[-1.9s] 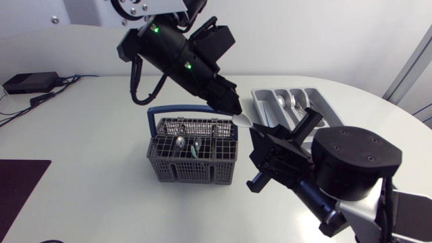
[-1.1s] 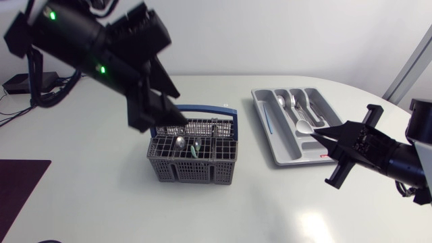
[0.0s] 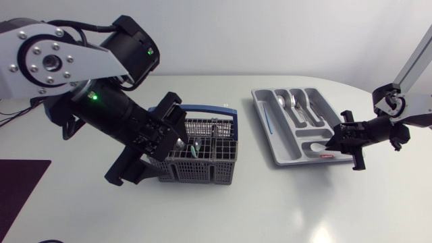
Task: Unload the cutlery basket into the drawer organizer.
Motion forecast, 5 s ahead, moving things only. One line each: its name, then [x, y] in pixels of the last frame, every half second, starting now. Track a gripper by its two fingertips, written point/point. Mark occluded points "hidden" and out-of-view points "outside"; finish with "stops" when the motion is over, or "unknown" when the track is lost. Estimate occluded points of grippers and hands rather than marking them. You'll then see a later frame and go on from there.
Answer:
grey cutlery basket with blue handle: [193, 148] [193, 148] [193, 148] [193, 148] [195, 147] [202, 146] stops
mint green plastic spoon: [194, 153] [194, 153] [194, 153] [194, 153] hidden [200, 152] [194, 148] [184, 138] [202, 134] [237, 135] [273, 137]
shiny metal teaspoon: [181, 148] hidden hidden hidden hidden hidden [194, 148] stops
small steel spoon: [197, 148] [197, 148] [197, 148] [197, 148] hidden [208, 147] [210, 147] [210, 147] hidden hidden hidden
robot's left gripper: [187, 149]/[164, 180] [192, 149]/[169, 176] [194, 148]/[176, 167] [194, 154]/[182, 164] [194, 156]/[190, 159] [195, 154]/[193, 155] [186, 153]/[184, 154] [168, 138]/[167, 139] [199, 149]/[197, 151] [252, 152]/[251, 154] [266, 145]/[265, 147]
robot's right gripper: [325, 152]/[324, 150] [330, 148]/[327, 133] [335, 152]/[335, 130] [322, 166]/[322, 141] [320, 172]/[320, 148] [318, 177]/[317, 153] [318, 184]/[319, 159] [318, 181]/[320, 154] [303, 168]/[310, 133] [280, 156]/[290, 128] [274, 151]/[280, 134]

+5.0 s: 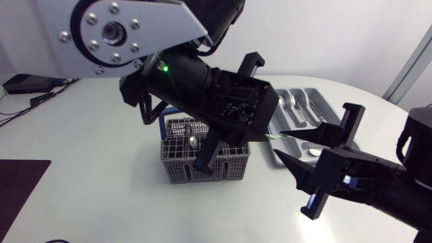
mint green plastic spoon: [273, 137] [283, 145] [286, 146] [315, 155] [327, 153] [334, 148] [335, 145] [332, 148] [324, 152] stops
robot's left gripper: [266, 145]/[265, 147] [270, 154]/[269, 156] [272, 152]/[270, 156] [278, 88]/[268, 132] [245, 92]/[247, 136] [217, 112]/[226, 148] [204, 125]/[215, 158] [204, 132]/[215, 162] [201, 134]/[212, 164] [195, 130]/[194, 164] [189, 130]/[200, 155]
robot's right gripper: [274, 151]/[280, 134] [275, 146]/[279, 137] [278, 146]/[279, 143] [296, 152]/[296, 150] [323, 156]/[323, 155] [329, 146]/[329, 145] [325, 140]/[325, 139] [322, 152]/[322, 141] [331, 143]/[334, 122] [324, 141]/[333, 115] [319, 140]/[335, 118]

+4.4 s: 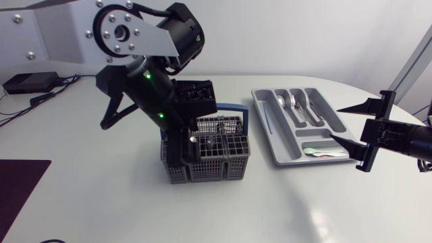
grey cutlery basket with blue handle: [205, 146] [205, 146] [205, 145] [205, 144] [205, 143] [206, 144] [206, 144] [206, 144] [203, 144] [196, 143] [196, 143]
shiny metal teaspoon: [194, 148] [193, 147] [193, 147] [193, 146] [194, 146] [195, 144] [196, 145] hidden hidden [188, 137] [203, 143]
small steel spoon: [210, 147] [209, 147] [209, 146] [209, 146] [210, 145] [211, 145] [211, 145] [211, 145] [207, 145] [200, 145] hidden
robot's left gripper: [195, 134]/[196, 169] [192, 125]/[200, 152] [173, 134]/[191, 147] [178, 134]/[194, 143] [186, 137]/[198, 144] [184, 149]/[196, 156] [190, 143]/[201, 149] [195, 144]/[199, 146] [193, 145]/[195, 146] [187, 132]/[188, 133] [185, 125]/[186, 126]
robot's right gripper: [327, 138]/[335, 113] [319, 142]/[335, 118] [314, 135]/[333, 115] [300, 138]/[321, 115] [302, 141]/[323, 118] [302, 148]/[324, 125] [305, 156]/[327, 131] [306, 158]/[328, 133] [306, 162]/[329, 137] [308, 166]/[331, 141] [305, 170]/[327, 141]

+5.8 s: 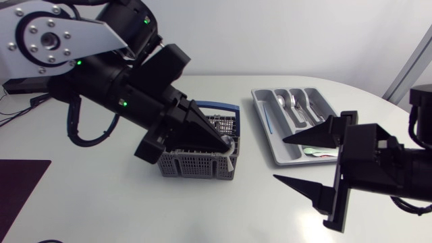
shiny metal teaspoon: [228, 153] [236, 156] [245, 159] [246, 159] [245, 160] [244, 167] [300, 146] [325, 141] [325, 146] [321, 150] [324, 155]
robot's left gripper: [227, 157]/[227, 159] [245, 167]/[244, 168] [245, 160]/[244, 161] [243, 160]/[243, 161] [243, 161]/[242, 162] [246, 131]/[237, 150] [209, 95]/[208, 111] [193, 126]/[200, 149] [187, 132]/[195, 157] stops
robot's right gripper: [272, 179]/[282, 142] [257, 182]/[262, 153] [249, 178]/[251, 156] [243, 173]/[244, 160] [241, 173]/[241, 171] [243, 176]/[243, 176] [303, 146]/[303, 146] [331, 145]/[331, 145] [332, 153]/[332, 153] [330, 148]/[330, 147] [332, 152]/[335, 134]

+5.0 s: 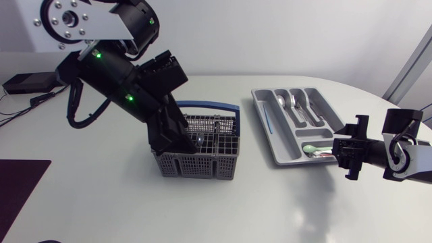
robot's left gripper: [186, 132]/[195, 160] [180, 134]/[192, 165] [176, 137]/[192, 168] [146, 125]/[167, 150] [137, 120]/[161, 141] [126, 116]/[150, 134] [124, 112]/[148, 128] [125, 113]/[149, 129] stops
robot's right gripper: [332, 152]/[335, 134] [339, 146]/[350, 120] [308, 160]/[323, 132] [229, 157]/[250, 137] [204, 140]/[224, 129] [187, 137]/[207, 130] [188, 139]/[206, 134] [192, 141]/[204, 138] [195, 142]/[202, 140] [197, 141]/[198, 141] [199, 140]/[199, 139]

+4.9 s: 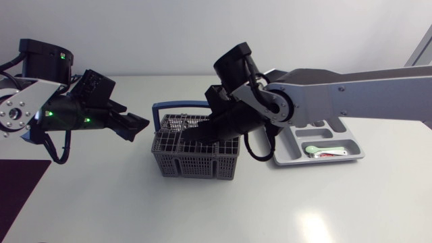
small steel spoon: hidden hidden [208, 132] [225, 123] [288, 126] [331, 133] [317, 149] hidden hidden hidden hidden
robot's left gripper: [127, 114]/[151, 129] [129, 114]/[153, 130] [133, 115]/[156, 131] [133, 116]/[155, 132] [126, 116]/[150, 132] [121, 114]/[145, 130] [118, 114]/[143, 129] [109, 117]/[135, 133] [100, 127]/[126, 144] [120, 140]/[143, 164] [163, 143]/[168, 149]
robot's right gripper: [197, 140]/[198, 140] [201, 133]/[201, 133] [201, 126]/[201, 126] [222, 110]/[222, 110] [293, 117]/[293, 117] [334, 130]/[334, 130] [327, 143]/[327, 142] [310, 153]/[326, 144] [305, 147]/[330, 131] [262, 147]/[268, 142] [234, 138]/[236, 136]

